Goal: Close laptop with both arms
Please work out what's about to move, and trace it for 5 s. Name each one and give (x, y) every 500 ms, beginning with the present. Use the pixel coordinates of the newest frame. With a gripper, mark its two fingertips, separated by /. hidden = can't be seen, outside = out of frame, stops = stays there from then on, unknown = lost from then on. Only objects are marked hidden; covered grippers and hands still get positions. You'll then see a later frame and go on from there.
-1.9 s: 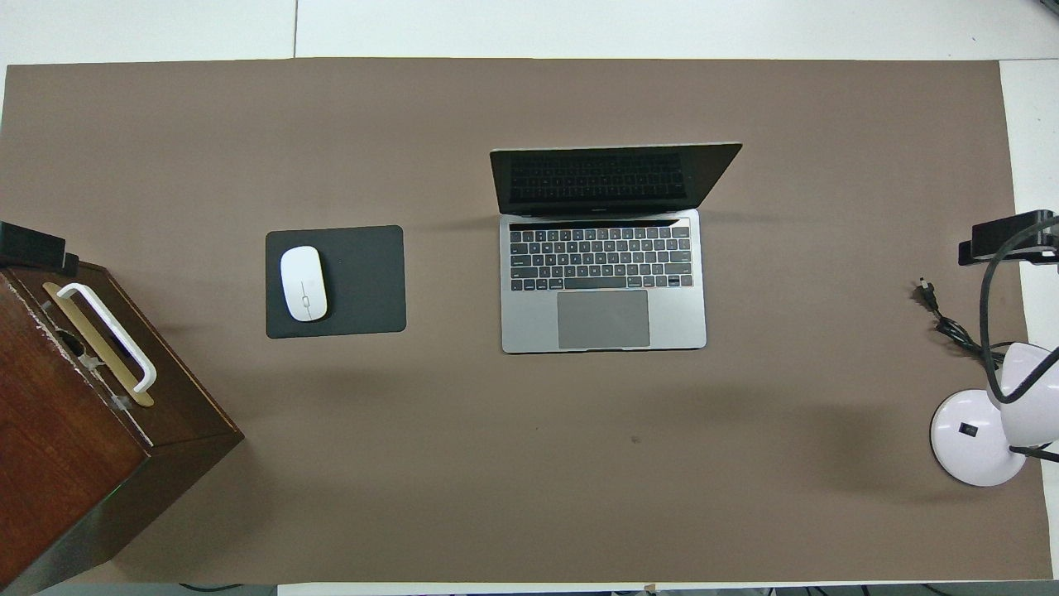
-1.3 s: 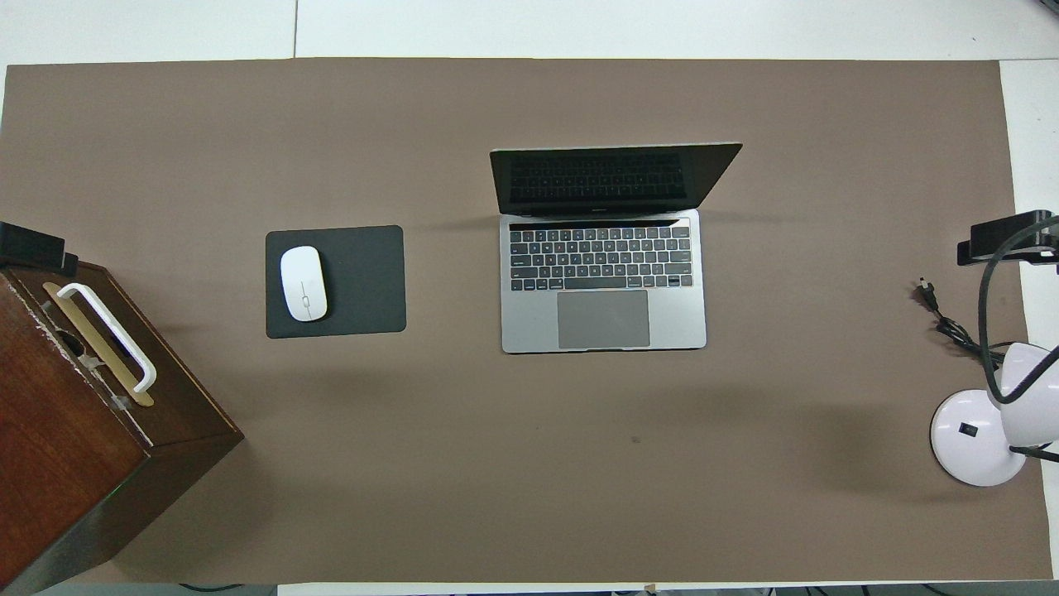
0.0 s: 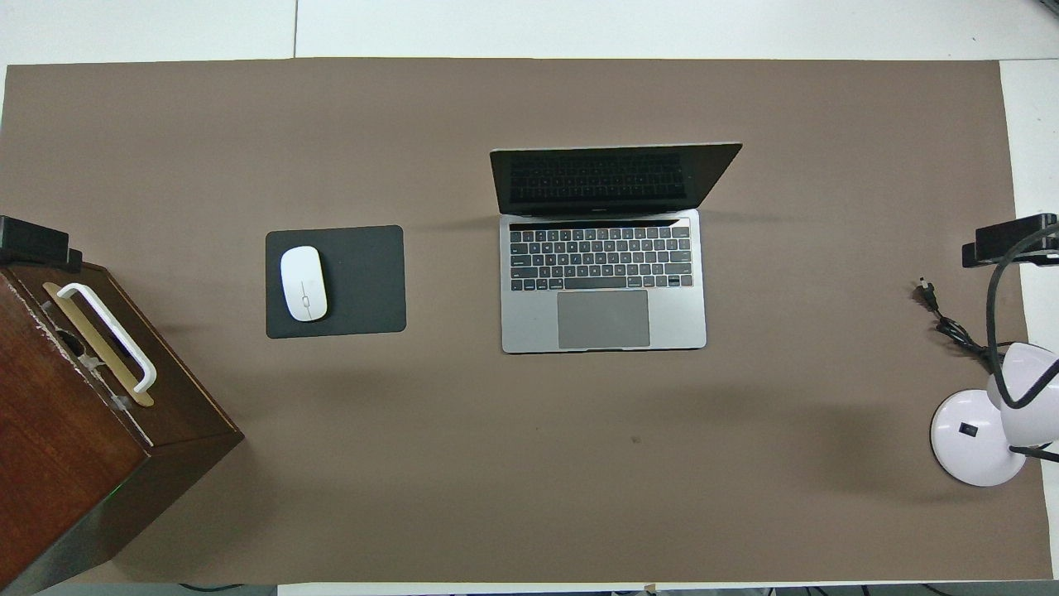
robot's left gripper: (69, 262)/outside (70, 261)/outside (76, 261)/outside (42, 256)/(38, 257) (47, 218)/(46, 219) (101, 203)/(100, 204) (217, 232)/(216, 232) (293, 274)/(292, 274) (393, 297)/(392, 297) (458, 313)/(457, 313) (498, 312)/(498, 312)
robot's right gripper: outside/(969, 256) outside/(990, 256) outside/(1006, 251) outside/(1014, 246) outside/(1032, 225) (1049, 192)/(1048, 192) (1049, 139)/(1048, 139) (1005, 87)/(1004, 87) (876, 38)/(875, 38) (814, 33)/(813, 33) (739, 42)/(738, 42)

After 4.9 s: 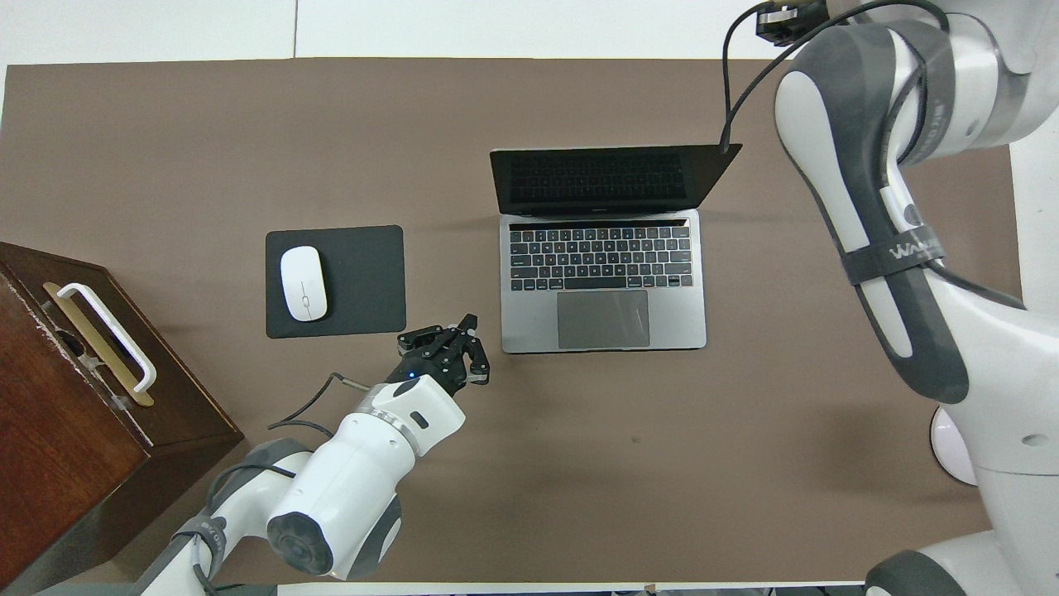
silver laptop: (607, 247) (607, 247) (607, 247) (607, 247) (607, 247) (607, 259) (607, 273) stops
robot's left gripper: (495, 314)/(495, 314) (511, 310)/(510, 309) (517, 317)/(517, 317) stops
robot's right gripper: (748, 40)/(747, 40) (683, 46)/(682, 46) (608, 67)/(608, 67) (586, 94)/(585, 94) (617, 120)/(617, 120) (642, 162)/(641, 162) (664, 192)/(663, 192) (658, 229)/(658, 229) (649, 237)/(648, 237) (644, 246)/(644, 246) (640, 248)/(640, 248)

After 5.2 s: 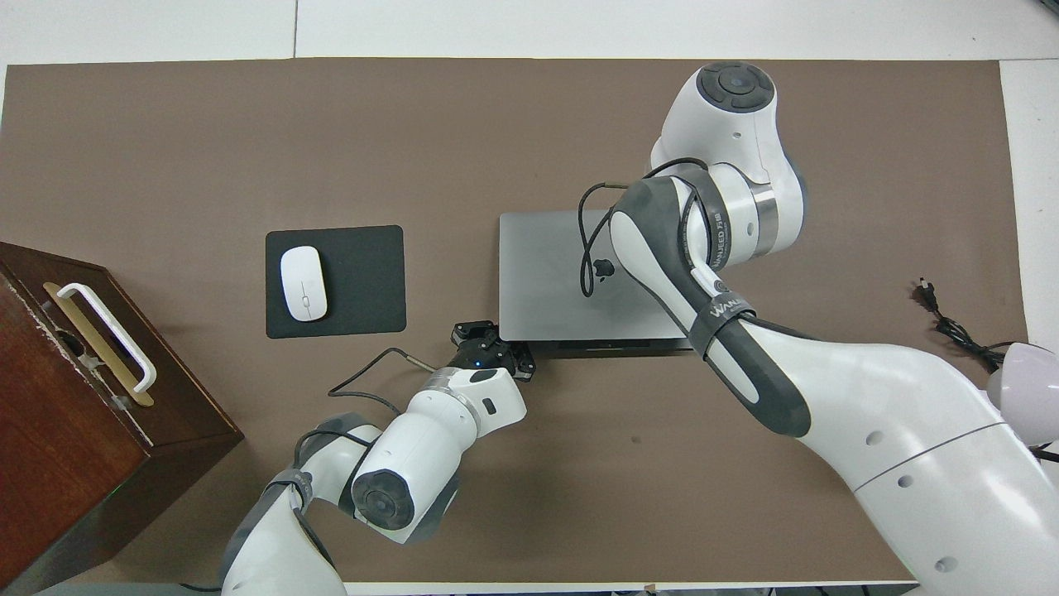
robot's left gripper: (518, 318)/(517, 318) (518, 318)/(517, 318) (518, 318)/(517, 318) (502, 325)/(501, 325) (453, 354)/(453, 354) (351, 373)/(351, 373) (226, 354)/(216, 352) (137, 330)/(60, 328) (95, 300)/(6, 303) (96, 258)/(8, 263) (104, 264)/(18, 270)
robot's right gripper: (640, 248)/(639, 248) (640, 238)/(639, 238) (688, 198)/(687, 198) (752, 167)/(740, 165) (806, 142)/(750, 141) (911, 133)/(824, 132) (990, 156)/(891, 152) outside/(959, 188) (1053, 215)/(948, 207) outside/(956, 217) (1055, 237)/(955, 238)

